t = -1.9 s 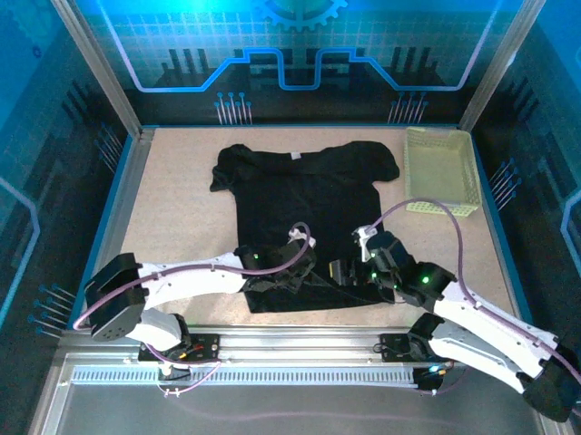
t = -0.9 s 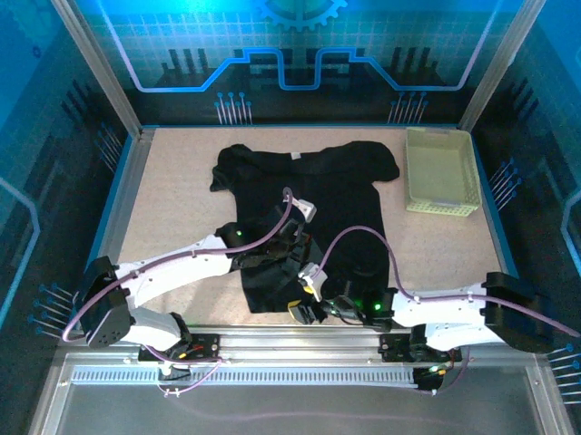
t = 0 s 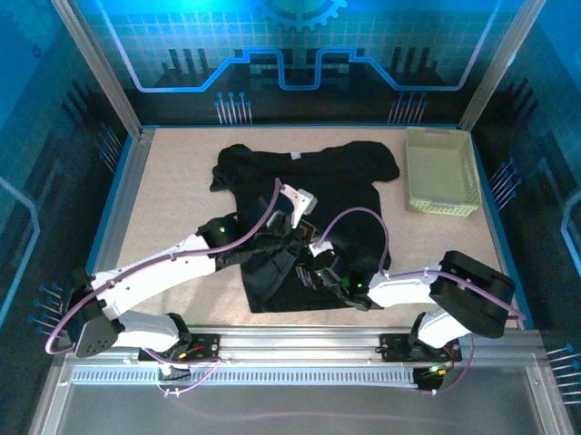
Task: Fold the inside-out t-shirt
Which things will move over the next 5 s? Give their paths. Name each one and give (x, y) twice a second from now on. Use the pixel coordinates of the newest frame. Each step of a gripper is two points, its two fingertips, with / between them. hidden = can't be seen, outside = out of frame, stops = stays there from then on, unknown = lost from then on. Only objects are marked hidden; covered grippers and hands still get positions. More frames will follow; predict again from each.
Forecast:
black t-shirt: (310, 219) (311, 217) (311, 215) (311, 211) (310, 197) (312, 191) (313, 187) (315, 185) (317, 186) (318, 189) (320, 194)
robot's left gripper: (311, 228)/(312, 228) (322, 214)/(322, 214) (326, 212)/(326, 212) (341, 201)/(342, 201) (354, 195)/(354, 195) (332, 188)/(332, 189) (352, 201)/(352, 201) (372, 200)/(372, 201) (359, 191)/(359, 191) (302, 155)/(302, 156) (293, 153)/(294, 153)
robot's right gripper: (303, 263)/(321, 254) (302, 242)/(325, 236) (308, 219)/(329, 219) (310, 205)/(332, 211) (303, 177)/(324, 185) (311, 186)/(330, 196) (300, 167)/(320, 176) (294, 175)/(319, 186) (299, 179)/(323, 189) (318, 201)/(342, 211) (321, 203)/(348, 214)

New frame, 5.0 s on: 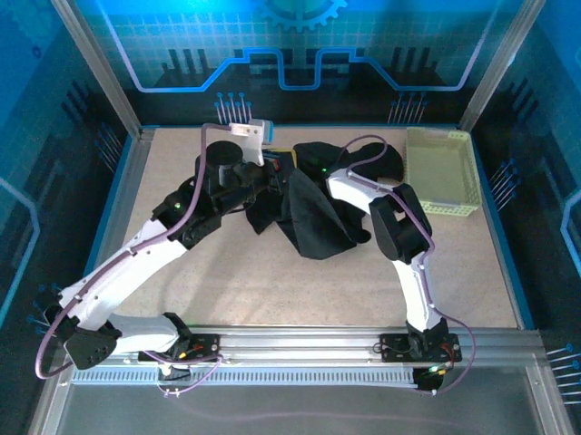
black t-shirt: (320, 194) (320, 196) (317, 208) (314, 220) (307, 227) (310, 237) (311, 244) (308, 243) (303, 241) stops
robot's left gripper: (293, 153)/(294, 153) (281, 148)/(281, 148) (248, 157)/(248, 157) (256, 201)/(258, 201) (258, 192)/(282, 192) (263, 215)/(277, 214) (282, 213)/(302, 213) (294, 224)/(299, 223) (258, 209)/(258, 209) (264, 232)/(264, 232) (268, 230)/(269, 230)
robot's right gripper: (321, 203)/(348, 214) (330, 210)/(332, 210) (330, 219)/(331, 220) (314, 204)/(314, 205) (311, 212)/(311, 212) (328, 199)/(329, 199) (329, 216)/(330, 216) (332, 215)/(333, 215) (360, 209)/(360, 209) (334, 213)/(358, 210) (305, 233)/(326, 229)

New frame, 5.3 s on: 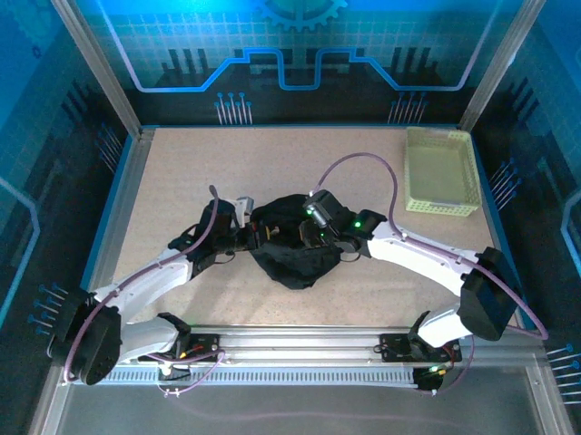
black t-shirt: (299, 239) (299, 239) (305, 239) (307, 239) (308, 238) (309, 230) (310, 222) (307, 223) (306, 224) (308, 238) (311, 254)
robot's left gripper: (268, 233)/(268, 233) (267, 231)/(267, 231) (261, 232)/(261, 232) (246, 231)/(263, 230) (288, 213)/(312, 233) (310, 216)/(313, 219) (300, 173)/(300, 174) (277, 183)/(277, 183) (258, 198)/(258, 198) (228, 191)/(228, 191) (237, 213)/(238, 213)
robot's right gripper: (307, 231)/(319, 228) (319, 225)/(320, 224) (341, 195)/(341, 195) (344, 200)/(345, 199) (332, 196)/(333, 196) (343, 183)/(343, 183) (329, 149)/(350, 147) (328, 230)/(352, 229) (328, 219)/(330, 218) (342, 183)/(343, 183) (341, 217)/(341, 217)

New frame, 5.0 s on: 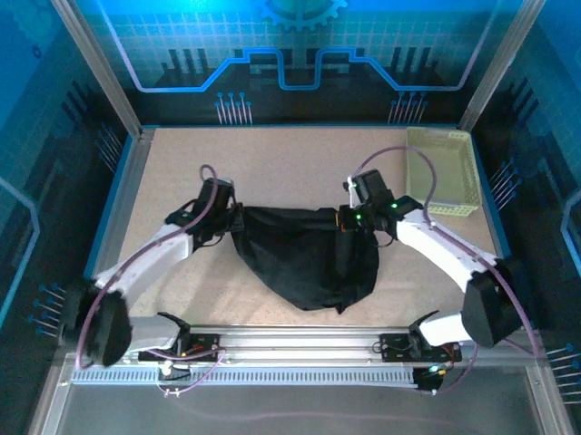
robot's left gripper: (237, 214)/(238, 214) (253, 216)/(277, 219) (282, 222)/(307, 233) (291, 216)/(291, 217) (279, 221)/(279, 222) (278, 223)/(278, 223) (275, 220)/(275, 220) (258, 204)/(259, 204) (256, 224)/(278, 226) (263, 247)/(282, 238) (284, 246)/(288, 243)
robot's right gripper: (341, 218)/(342, 218) (329, 208)/(329, 208) (315, 211)/(316, 211) (323, 210)/(323, 210) (321, 197)/(325, 195) (302, 229)/(321, 218) (294, 239)/(310, 230) (297, 229)/(298, 228) (304, 238)/(304, 238) (307, 246)/(308, 246) (307, 248)/(312, 246)

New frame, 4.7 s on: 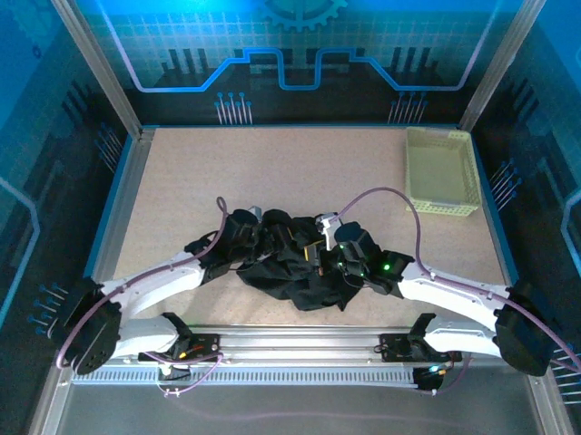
black t-shirt: (303, 262) (305, 263) (308, 263) (311, 263) stops
robot's left gripper: (274, 246)/(289, 237) (289, 247)/(289, 247) (294, 250)/(294, 250) (291, 248)/(292, 248) (292, 266)/(293, 266) (295, 271)/(295, 271) (297, 276)/(297, 276) (290, 275)/(294, 276) (282, 257)/(299, 264) (304, 260)/(319, 271) (308, 264)/(313, 267)
robot's right gripper: (307, 248)/(308, 248) (304, 248)/(321, 242) (304, 234)/(305, 234) (340, 244)/(341, 244) (338, 246)/(356, 245) (316, 261)/(333, 253) (325, 254)/(325, 254) (332, 237)/(332, 237) (346, 268)/(347, 268) stops

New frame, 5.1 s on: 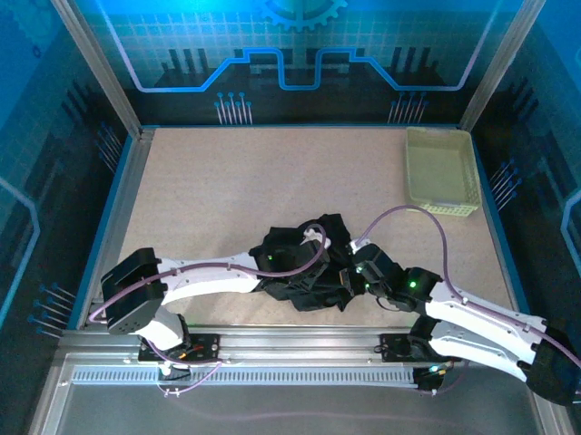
robot's left gripper: (309, 264)/(311, 265) (320, 252)/(320, 252) (318, 243)/(318, 243) (307, 241)/(309, 242) (285, 236)/(300, 244) (290, 243)/(311, 260) (300, 248)/(303, 250) (310, 254)/(310, 255) (303, 245)/(304, 245) (300, 250)/(300, 250) (300, 253)/(300, 253)
robot's right gripper: (345, 273)/(350, 271) (340, 270)/(354, 265) (329, 256)/(346, 246) (326, 250)/(327, 249) (323, 243)/(324, 243) (321, 242)/(322, 242) (332, 239)/(333, 239) (338, 233)/(356, 229) (312, 259)/(323, 250) (313, 241)/(327, 236) (311, 241)/(312, 240)

